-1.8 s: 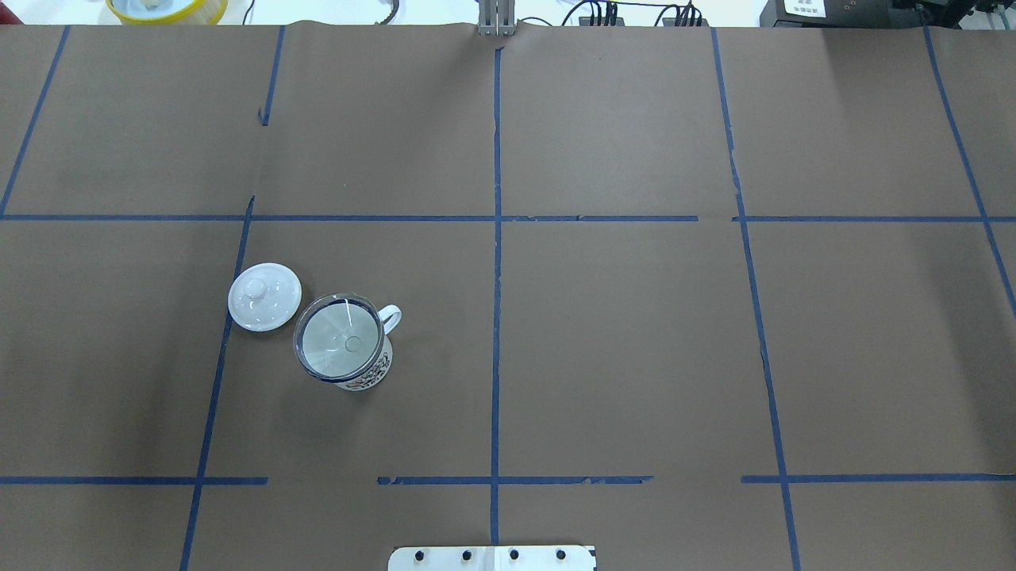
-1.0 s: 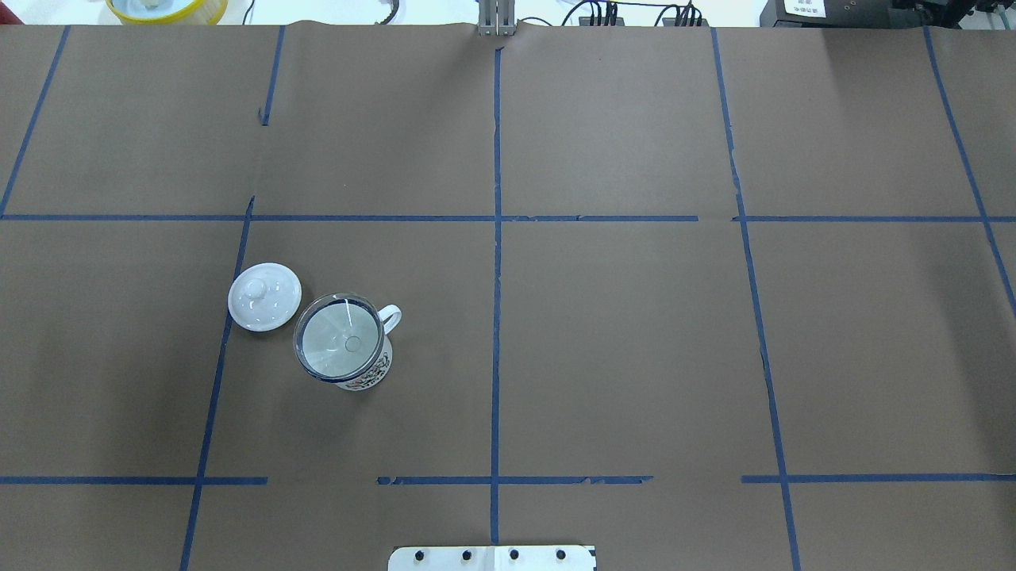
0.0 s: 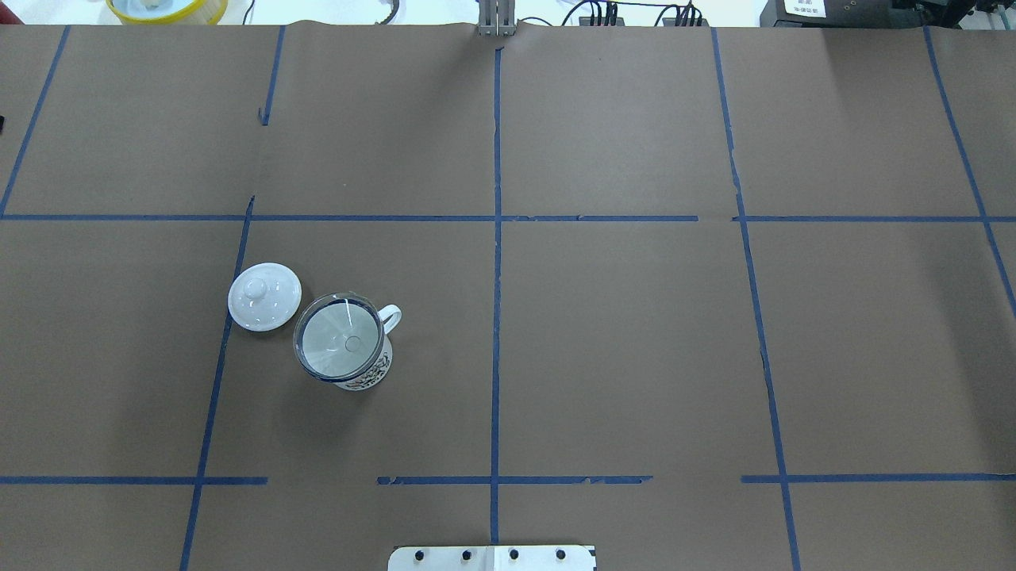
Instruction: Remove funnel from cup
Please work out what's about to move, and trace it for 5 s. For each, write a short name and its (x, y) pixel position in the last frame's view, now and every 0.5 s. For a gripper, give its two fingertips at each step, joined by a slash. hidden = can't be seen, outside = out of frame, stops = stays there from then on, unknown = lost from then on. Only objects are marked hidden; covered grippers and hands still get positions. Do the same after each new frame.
clear glass funnel: (340, 338) (340, 338) (340, 338) (340, 338) (340, 338) (340, 338) (331, 334) (246, 252) (241, 174) (286, 121) (316, 132)
robot's left gripper: outside/(67, 147) (151, 210)/(225, 210) (268, 275)/(342, 278) (326, 302)/(394, 300) (347, 327)/(412, 325) (369, 334)/(394, 332) (364, 326)/(372, 325) (289, 233)/(298, 231) (268, 115)/(276, 110) (300, 74)/(304, 67) (331, 115)/(333, 108)

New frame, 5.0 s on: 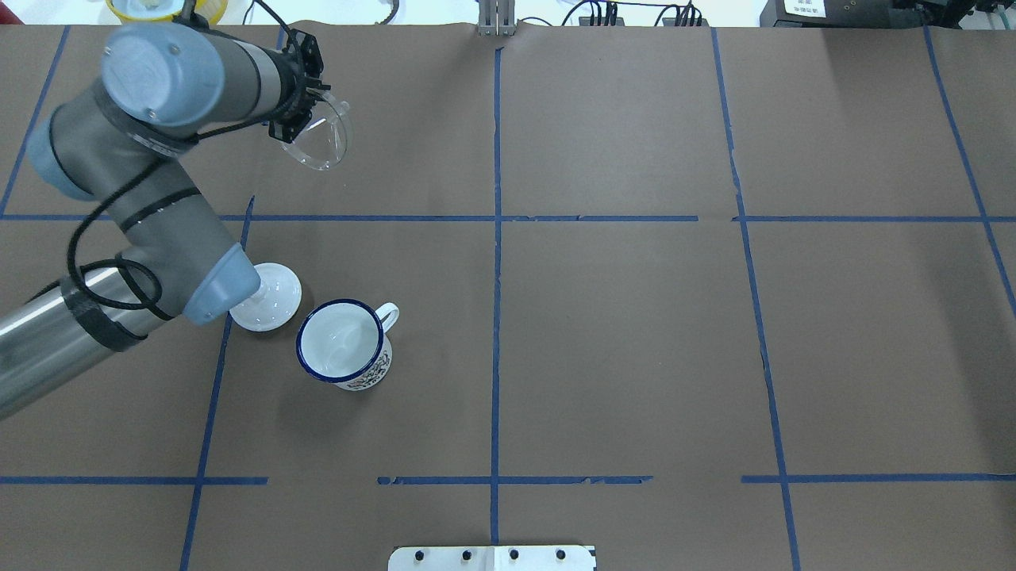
clear glass funnel: (316, 132) (343, 170) (338, 170) (330, 167) stops
robot's left gripper: (331, 115)/(333, 108) (345, 145)/(345, 138) (332, 140)/(333, 133) (324, 150)/(326, 119) (317, 159)/(332, 106) (291, 182)/(328, 136) (250, 207)/(310, 185) (219, 239)/(281, 234) (203, 256)/(264, 252) (210, 261)/(267, 256) (223, 271)/(274, 268)

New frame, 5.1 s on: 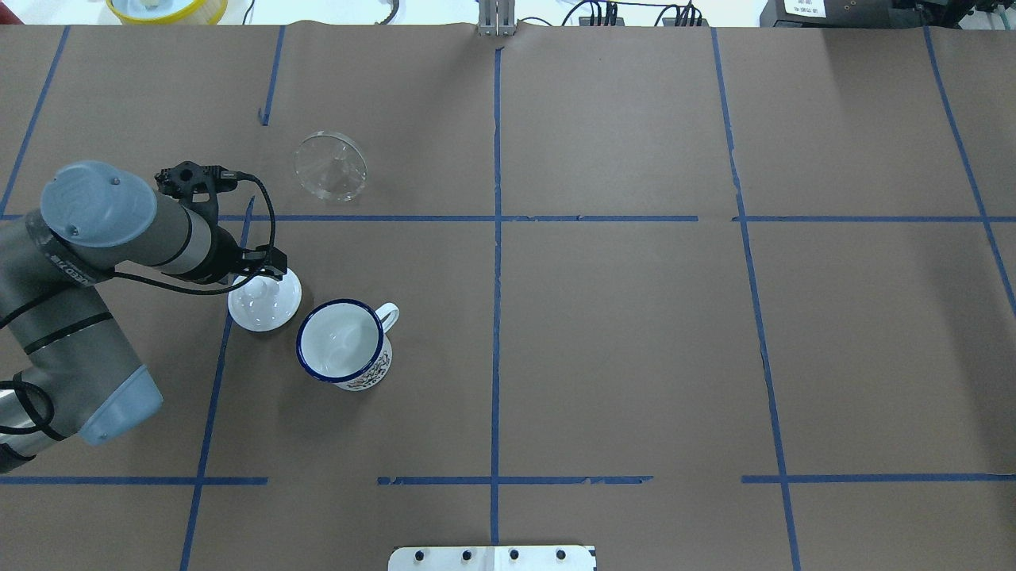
white cup lid with knob: (264, 297) (264, 297) (264, 297) (264, 297) (264, 297) (263, 297) (262, 297) (253, 286) (266, 288) (317, 320) (329, 337)
robot's left gripper: (227, 275)/(277, 273) (235, 281)/(275, 279) (241, 281)/(272, 280) (242, 282)/(271, 280) (241, 283)/(270, 282) (242, 285)/(270, 284) (245, 287)/(268, 286) (214, 267)/(240, 266) (245, 277)/(272, 271) (297, 310)/(324, 303) (310, 328)/(336, 321)

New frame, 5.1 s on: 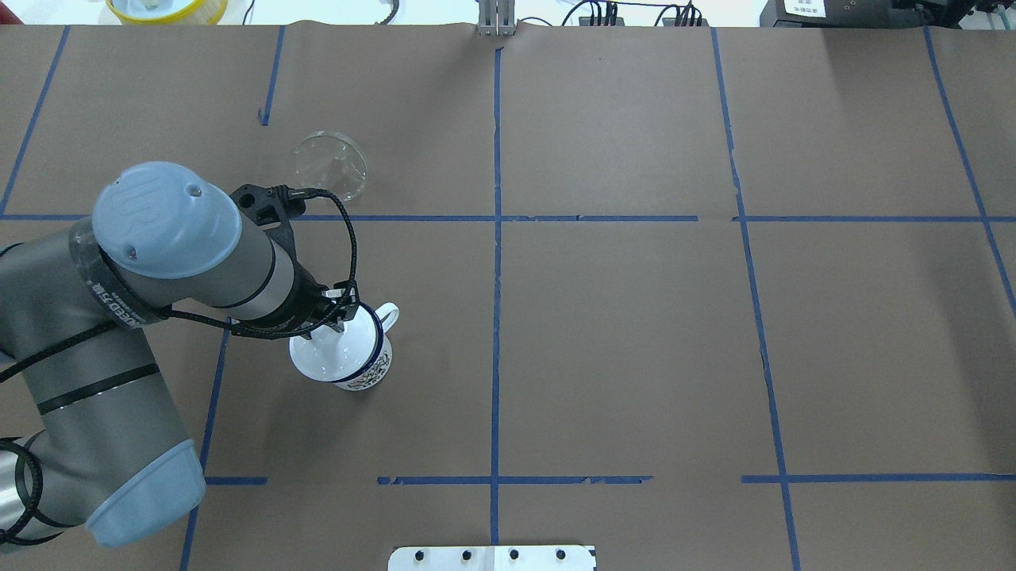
robot's left gripper: (312, 329)/(338, 323) (318, 329)/(343, 323) (293, 332)/(358, 317) (297, 329)/(366, 313) (334, 315)/(404, 300) (365, 306)/(432, 291) (368, 309)/(433, 295) (370, 318)/(435, 305) (370, 321)/(435, 308) (373, 321)/(438, 308) (348, 268)/(417, 252)

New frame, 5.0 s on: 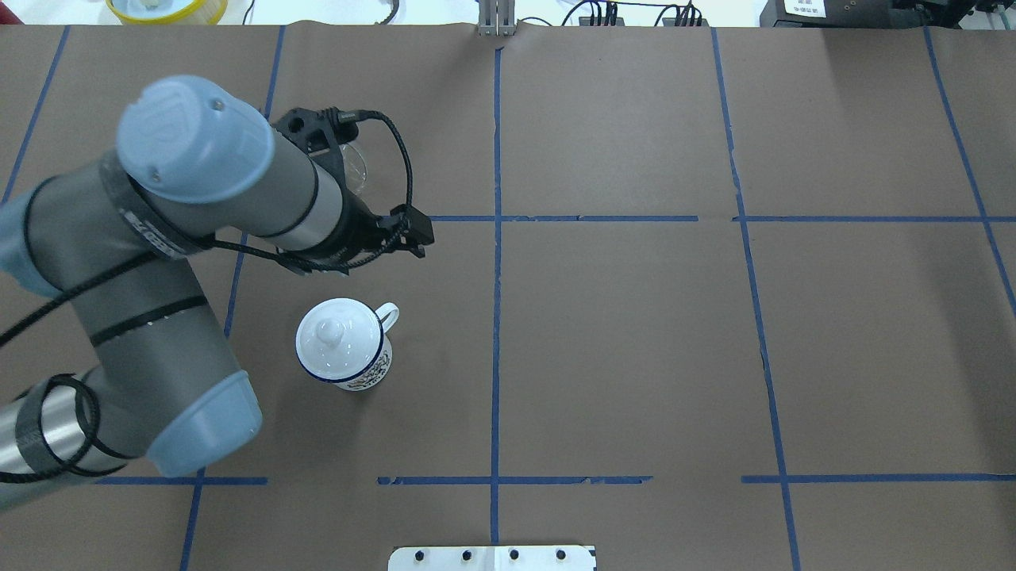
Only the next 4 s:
robot's left gripper: (348, 268)/(417, 252) (219, 154)/(287, 151) (22, 107)/(88, 116) outside outside outside stops

